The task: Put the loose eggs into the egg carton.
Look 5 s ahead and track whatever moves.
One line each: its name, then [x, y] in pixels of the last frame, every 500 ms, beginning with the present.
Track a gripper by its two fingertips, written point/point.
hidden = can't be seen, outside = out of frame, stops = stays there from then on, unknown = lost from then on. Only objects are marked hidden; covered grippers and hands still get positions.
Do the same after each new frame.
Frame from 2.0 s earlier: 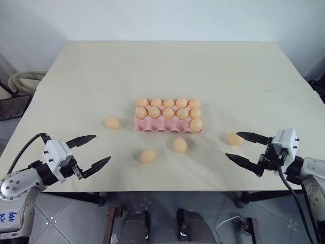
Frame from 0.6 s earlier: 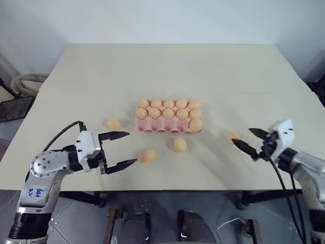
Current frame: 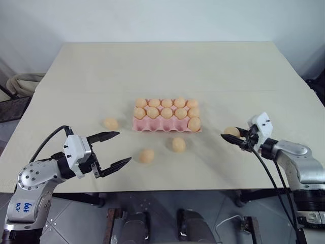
light brown egg: [232, 134] [190, 118] [180, 122] [179, 123] [178, 123] [180, 123] [179, 123] [178, 123] [177, 123] [179, 123] [180, 123]
light brown egg: [178, 145] [177, 145] [177, 145] [177, 145] [176, 145] [177, 145] [172, 140] [167, 131] [162, 123] [165, 123] [166, 123]
left gripper: [120, 133]/[132, 158] [119, 135]/[131, 159] [115, 136]/[128, 159] [100, 138]/[113, 159] [101, 136]/[114, 157] [111, 141]/[121, 166] [114, 143]/[124, 169] [115, 144]/[125, 170] [116, 145]/[126, 171] [122, 145]/[132, 170] [129, 146]/[139, 169]
right gripper: [234, 127]/[220, 135] [190, 110]/[179, 121] [187, 118]/[177, 135] [227, 139]/[220, 162] [228, 142]/[219, 164] [189, 138]/[182, 159] [173, 129]/[165, 149] [169, 117]/[159, 137] [164, 106]/[154, 125] [185, 120]/[178, 144] [209, 135]/[203, 161]

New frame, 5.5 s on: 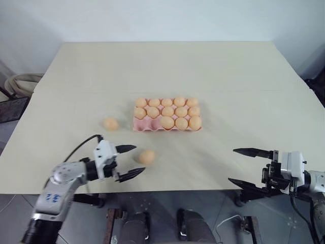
light brown egg: [147, 157] [150, 151] [155, 121] [159, 121] stops
light brown egg: [111, 124] [114, 123] [117, 121] [115, 123] [112, 124] [114, 123] [114, 122] [114, 122] [135, 116] [144, 123] [145, 123]
left gripper: [137, 147]/[146, 168] [153, 142]/[162, 156] [156, 114]/[165, 125] [159, 106]/[171, 124] [96, 123]/[113, 138] [92, 126]/[108, 138] [103, 121]/[116, 129] [113, 115]/[123, 120] [137, 109]/[145, 119] [139, 109]/[151, 124] [103, 133]/[112, 152]
right gripper: [233, 150]/[228, 178] [230, 146]/[224, 174] [227, 147]/[220, 174] [226, 146]/[217, 172] [216, 143]/[209, 170] [215, 142]/[208, 169] [216, 141]/[208, 168] [217, 140]/[208, 167] [218, 140]/[208, 166] [218, 139]/[208, 165] [232, 136]/[222, 162]

